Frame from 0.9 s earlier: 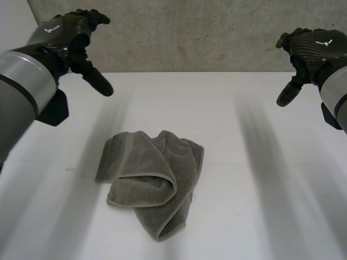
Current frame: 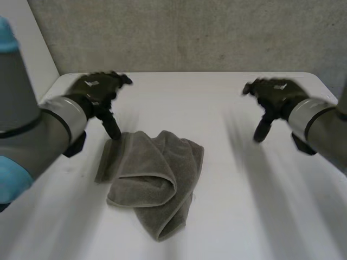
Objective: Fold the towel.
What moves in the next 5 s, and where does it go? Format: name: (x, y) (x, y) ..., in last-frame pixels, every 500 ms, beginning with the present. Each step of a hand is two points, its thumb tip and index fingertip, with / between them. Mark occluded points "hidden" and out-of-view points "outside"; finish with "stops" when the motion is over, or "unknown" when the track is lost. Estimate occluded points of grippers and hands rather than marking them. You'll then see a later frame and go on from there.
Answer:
gray towel: (155, 178) (155, 178) (153, 174) (149, 163) (145, 153) (147, 141) (156, 126) (165, 111) (168, 90) (171, 69) (178, 103)
left hand: (117, 137)/(131, 83) (134, 159)/(149, 120) (139, 161)/(153, 133) (126, 131)/(137, 108) (113, 102)/(120, 83) (105, 84)/(110, 68) (103, 86)/(107, 69) (101, 87)/(104, 69) (110, 77)/(112, 58) (118, 68)/(120, 48) (120, 127)/(127, 99)
right hand: (257, 140)/(243, 94) (212, 177)/(197, 132) (189, 188)/(175, 143) (202, 160)/(190, 115) (215, 132)/(204, 86) (226, 109)/(216, 67) (234, 93)/(226, 63) (242, 76)/(236, 58) (242, 83)/(233, 66) (242, 89)/(230, 73) (258, 118)/(247, 104)

